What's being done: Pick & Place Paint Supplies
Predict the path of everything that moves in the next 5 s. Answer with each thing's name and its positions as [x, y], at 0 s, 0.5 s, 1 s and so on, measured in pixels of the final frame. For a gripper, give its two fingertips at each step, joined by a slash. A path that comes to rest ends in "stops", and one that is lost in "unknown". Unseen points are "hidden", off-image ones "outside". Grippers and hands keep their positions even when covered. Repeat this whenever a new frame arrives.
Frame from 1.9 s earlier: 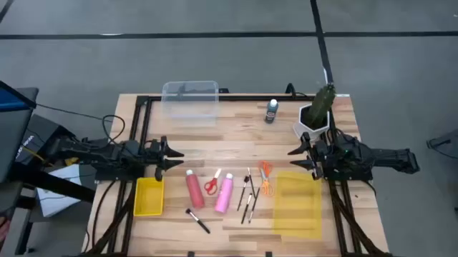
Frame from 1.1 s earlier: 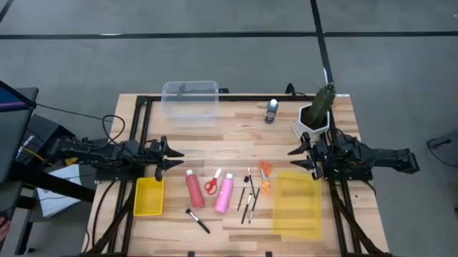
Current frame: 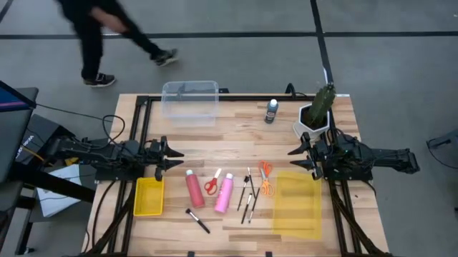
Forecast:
robot's left gripper: [184, 156]/[184, 162] [184, 156]/[184, 161] [176, 142]/[175, 147] [145, 124]/[140, 128] [146, 119]/[141, 123] [145, 119]/[140, 123] [145, 119]/[140, 123] [145, 116]/[141, 120] [141, 109]/[138, 113] [141, 108]/[139, 111] [152, 108]/[150, 112]
robot's right gripper: [290, 162]/[288, 154] [290, 162]/[288, 154] [288, 158]/[287, 150] [289, 150]/[288, 142] [314, 132]/[308, 128] [315, 120]/[310, 118] [296, 126]/[290, 123] [253, 127]/[249, 123] [226, 90]/[230, 87] [230, 102]/[235, 98] [254, 100]/[258, 96]

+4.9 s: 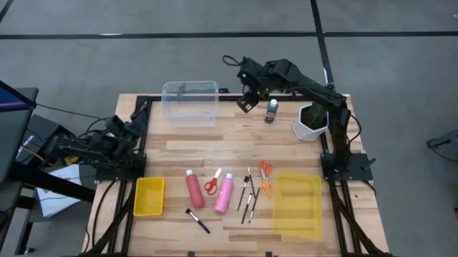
small dark paint bottle: [271, 111] [271, 111] [271, 111] [271, 111] [271, 111] [272, 112] [272, 113] [271, 114] [265, 118] [252, 112] [247, 107]
robot's left gripper: [149, 107]/[148, 112] [158, 107]/[158, 112] [159, 106]/[159, 111] [159, 106]/[159, 111] [159, 106]/[159, 111] [159, 106]/[159, 111] [159, 106]/[159, 111] [159, 106]/[159, 111] [177, 109]/[179, 115] [222, 100]/[229, 112] [245, 101]/[251, 114]
robot's right gripper: [250, 100]/[255, 97] [261, 95]/[269, 88] [267, 106]/[274, 99] [268, 104]/[275, 97] [270, 103]/[278, 97] [269, 106]/[276, 100] [270, 106]/[276, 101] [271, 107]/[274, 104] [265, 110]/[268, 107] [255, 103]/[259, 100] [254, 100]/[258, 97]

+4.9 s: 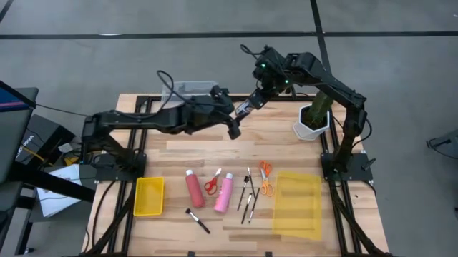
small dark paint bottle: [247, 106] [247, 107] [246, 109] [246, 109] [247, 109] [247, 109] [243, 117] [237, 130] [232, 141] [229, 145] [229, 148]
robot's left gripper: [243, 99]/[250, 112] [246, 102]/[252, 115] [243, 103]/[249, 117] [241, 102]/[248, 115] [241, 103]/[247, 116] [241, 104]/[246, 113] [237, 106]/[242, 114] [242, 122]/[247, 130] [231, 133]/[235, 141] [230, 139]/[234, 147] [229, 140]/[233, 150]
robot's right gripper: [255, 99]/[259, 96] [251, 105]/[255, 102] [248, 107]/[252, 104] [245, 109]/[249, 106] [245, 109]/[249, 106] [245, 109]/[248, 105] [241, 106]/[246, 100] [253, 97]/[259, 91] [251, 104]/[257, 98] [250, 103]/[257, 98] [248, 101]/[255, 96]

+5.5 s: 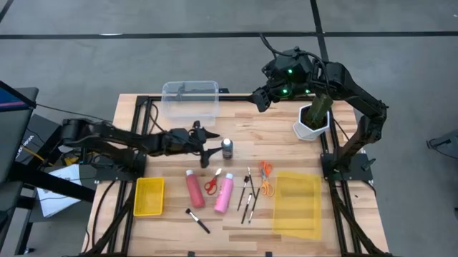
small dark paint bottle: [227, 148] [227, 148] [227, 148] [227, 148] [219, 130] [212, 112] [205, 94] [202, 94] [202, 98] stops
robot's left gripper: [220, 136]/[223, 147] [222, 131]/[223, 144] [226, 135]/[226, 147] [228, 137]/[228, 147] [226, 137]/[227, 142] [208, 101]/[211, 105] [195, 84]/[199, 87] [201, 89]/[204, 93] [198, 89]/[202, 92] stops

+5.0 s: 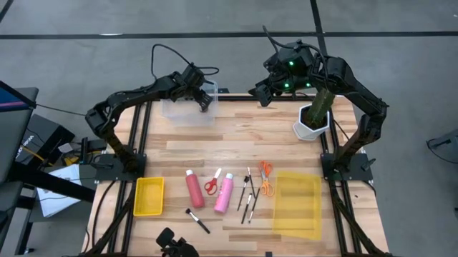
red paint bottle: [195, 190] [195, 190] [195, 190] [195, 190] [195, 190] [195, 190] [195, 190] [195, 190] [193, 190] [193, 176] [192, 138]
robot's left gripper: [198, 92]/[202, 95] [194, 86]/[204, 94] [193, 78]/[201, 89] [179, 113]/[189, 118] [173, 148]/[186, 149] [177, 177]/[190, 175] [183, 176]/[195, 173] [186, 175]/[197, 173] [188, 174]/[193, 173] [190, 161]/[194, 160] [187, 121]/[189, 122]
robot's right gripper: [249, 91]/[256, 85] [249, 92]/[256, 86] [253, 95]/[260, 89] [255, 94]/[262, 88] [255, 96]/[261, 90] [255, 98]/[261, 91] [255, 98]/[261, 91] stops

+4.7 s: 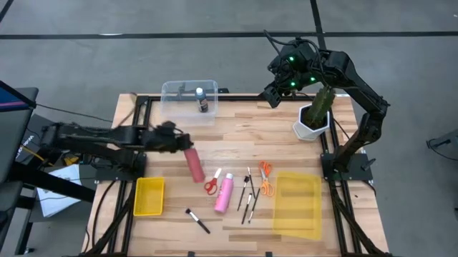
red paint bottle: [194, 163] [190, 116] [184, 91] [182, 89] [182, 95] [182, 100] [183, 102] [185, 102] stops
robot's left gripper: [189, 144]/[193, 144] [182, 101]/[185, 102] [174, 72]/[179, 74] [181, 76]/[186, 77] [177, 84]/[182, 85] [176, 90]/[180, 91] [179, 90]/[184, 91] [182, 91]/[187, 92] [181, 91]/[188, 92] [179, 85]/[186, 87] [183, 81]/[188, 84]

